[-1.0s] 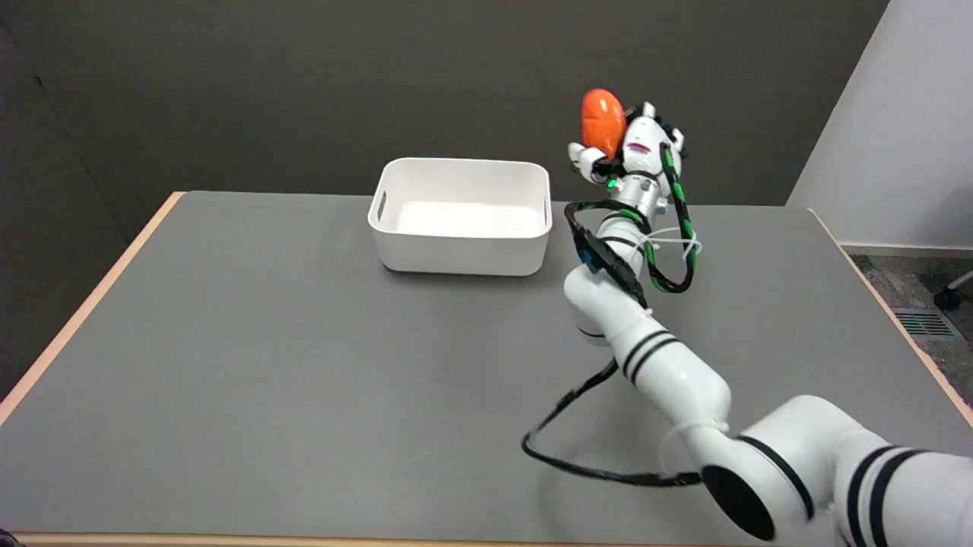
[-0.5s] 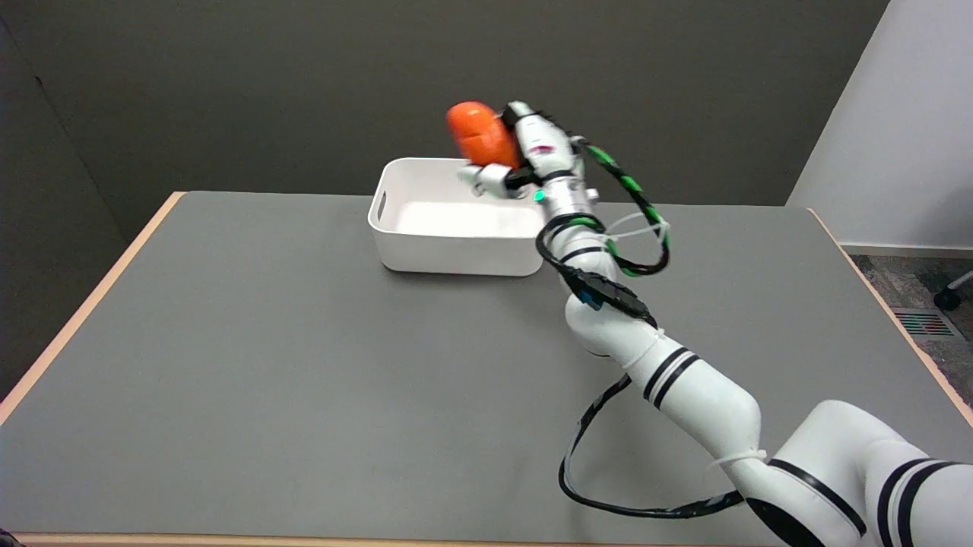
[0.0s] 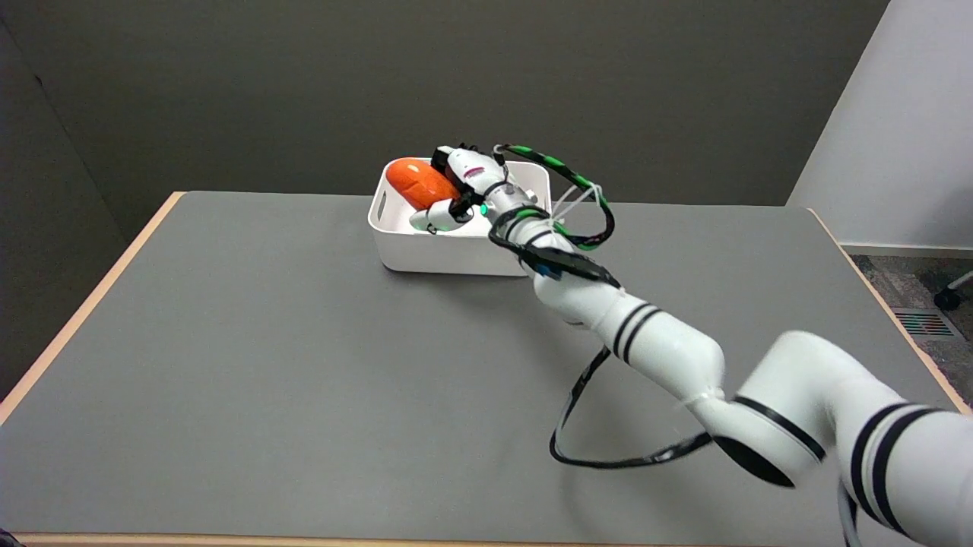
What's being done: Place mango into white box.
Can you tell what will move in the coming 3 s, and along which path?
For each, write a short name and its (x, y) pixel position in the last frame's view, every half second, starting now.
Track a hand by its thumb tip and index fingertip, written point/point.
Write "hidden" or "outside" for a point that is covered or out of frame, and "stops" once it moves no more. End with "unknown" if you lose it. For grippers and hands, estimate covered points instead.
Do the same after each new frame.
orange mango: (421, 185) (439, 156) (418, 198) (433, 228) stops
white five-fingered robot hand: (412, 220)/(433, 161) (432, 191)/(455, 135) (406, 190)/(424, 137) (398, 195)/(432, 126) (471, 132)/(482, 107) (561, 124)/(566, 106) (619, 128)/(622, 108)

